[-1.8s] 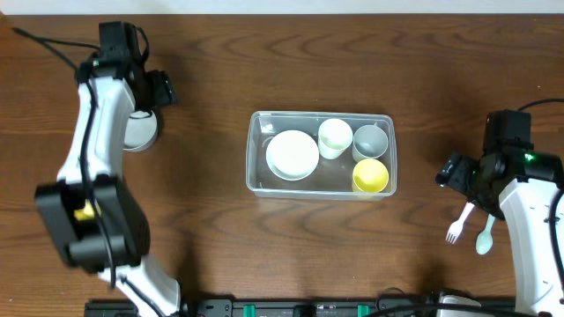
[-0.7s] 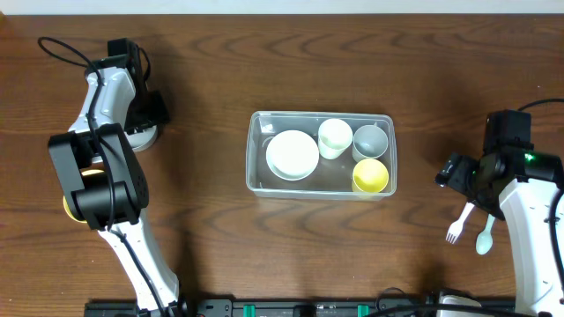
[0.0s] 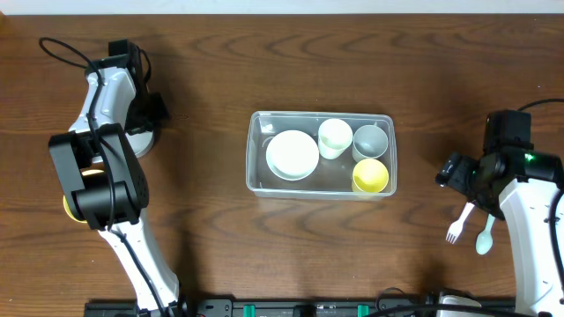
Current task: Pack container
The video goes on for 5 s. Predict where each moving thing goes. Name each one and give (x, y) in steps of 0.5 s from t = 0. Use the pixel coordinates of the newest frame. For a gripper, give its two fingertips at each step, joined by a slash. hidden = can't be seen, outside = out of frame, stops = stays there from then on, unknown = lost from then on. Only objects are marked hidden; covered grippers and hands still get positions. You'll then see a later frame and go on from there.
gray bowl: (128, 133) (127, 133) hidden hidden hidden hidden (293, 154) stops
robot's left gripper: (152, 129)/(153, 128) (152, 127)/(153, 127) (187, 97)/(188, 97) (282, 135)/(283, 135) (309, 150)/(309, 150) (309, 162)/(310, 162) (303, 157)/(316, 166) (287, 151)/(302, 161) (94, 130)/(138, 111) (89, 192)/(118, 164) (101, 200)/(129, 174)

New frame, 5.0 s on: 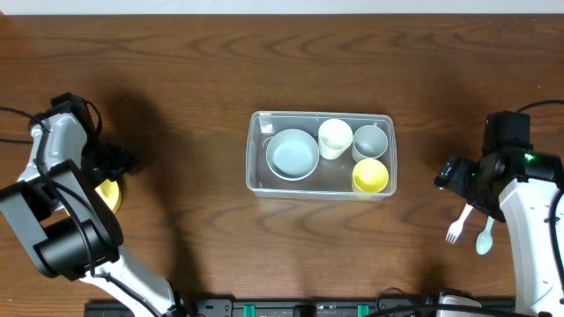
yellow bowl: (93, 195) (93, 195) (95, 199) (97, 201) (125, 163) (205, 111) (289, 123) (298, 138) (295, 150) (294, 155) (294, 155)
robot's left gripper: (101, 200)/(129, 174) (110, 194)/(124, 182) (114, 190)/(120, 185) (117, 188)/(117, 188) (131, 158)/(132, 157) (268, 114)/(269, 114) (306, 146)/(307, 146) (305, 152)/(306, 153) (303, 151)/(307, 155) (294, 147)/(299, 151) (144, 122)/(183, 119)
robot's right gripper: (444, 181)/(487, 204) (444, 182)/(487, 205) (444, 182)/(487, 205) (444, 182)/(487, 205) (444, 182)/(487, 205) (444, 182)/(487, 205) (443, 182)/(487, 206) (443, 182)/(487, 206) (443, 183)/(487, 206) (443, 182)/(487, 206) (475, 163)/(520, 194)

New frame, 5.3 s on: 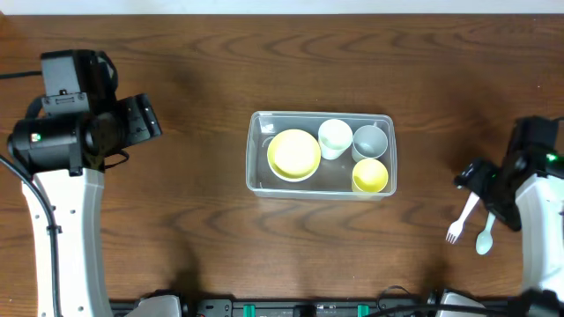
white plastic fork: (465, 213) (465, 213) (465, 213) (465, 213) (465, 213) (464, 212) (461, 210) (458, 208) (461, 181) (465, 147) (403, 115)
robot's right gripper: (463, 185)/(502, 216) (447, 196)/(484, 224) (442, 196)/(479, 221) (438, 196)/(474, 220) (439, 200)/(469, 220) (443, 204)/(463, 218) (447, 208)/(458, 215) (449, 209)/(456, 214) (451, 211)/(454, 213) (460, 181)/(463, 183) (384, 128)/(387, 126)

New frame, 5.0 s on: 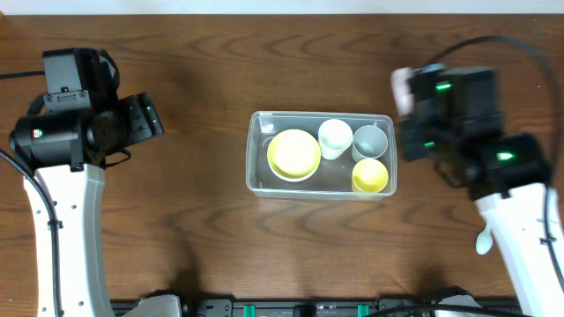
white plastic fork: (412, 112) (325, 153) (318, 180) (316, 181) (316, 181) (313, 184) stops
robot's right gripper: (393, 125)/(397, 124) (317, 161)/(319, 159) (316, 184)/(318, 181) (319, 192)/(321, 187) (320, 177)/(320, 175) (319, 182)/(319, 180) (317, 190)/(319, 181) (322, 165)/(329, 153) (470, 133)/(525, 151) (475, 200)/(511, 233) (460, 220)/(495, 252)

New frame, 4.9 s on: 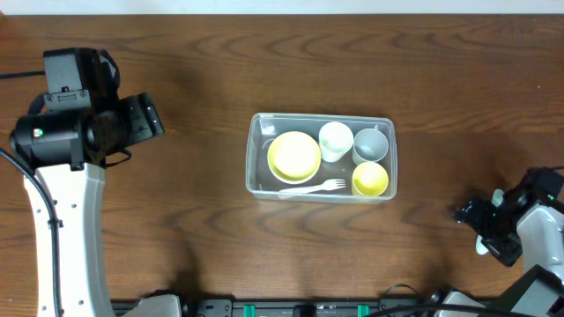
mint green plastic spoon: (490, 223) (490, 223) (490, 223) (489, 222) (487, 220) (485, 219) (484, 218) (484, 218) (490, 200) (447, 150) (339, 131)
robot's right gripper: (459, 220)/(494, 251) (467, 221)/(503, 252) (463, 222)/(498, 252) (463, 219)/(489, 242) (465, 222)/(486, 241) (465, 229)/(480, 241) (466, 230)/(479, 240) (468, 230)/(478, 239) (469, 226)/(478, 235) (451, 137)/(464, 140) (332, 157)/(338, 143)

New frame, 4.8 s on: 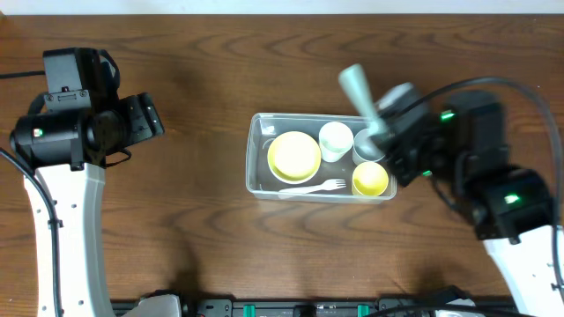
mint green plastic spoon: (371, 114) (292, 155) (303, 168) (307, 177) (304, 185) stops
robot's left gripper: (111, 132)/(152, 117) (111, 133)/(152, 117) (111, 133)/(152, 117) (111, 133)/(152, 117) (111, 133)/(152, 117) (111, 132)/(152, 117) (119, 110)/(170, 99) (117, 114)/(170, 105) (119, 189)/(173, 182) (117, 211)/(173, 204) (118, 212)/(173, 205)
robot's right gripper: (371, 138)/(383, 128) (312, 169)/(315, 155) (328, 183)/(331, 170) (329, 184)/(332, 171) (328, 188)/(332, 167) (308, 159)/(326, 128) (389, 64)/(438, 62) (431, 82)/(481, 92) (444, 165)/(494, 181) (433, 191)/(481, 205) (429, 200)/(476, 213)

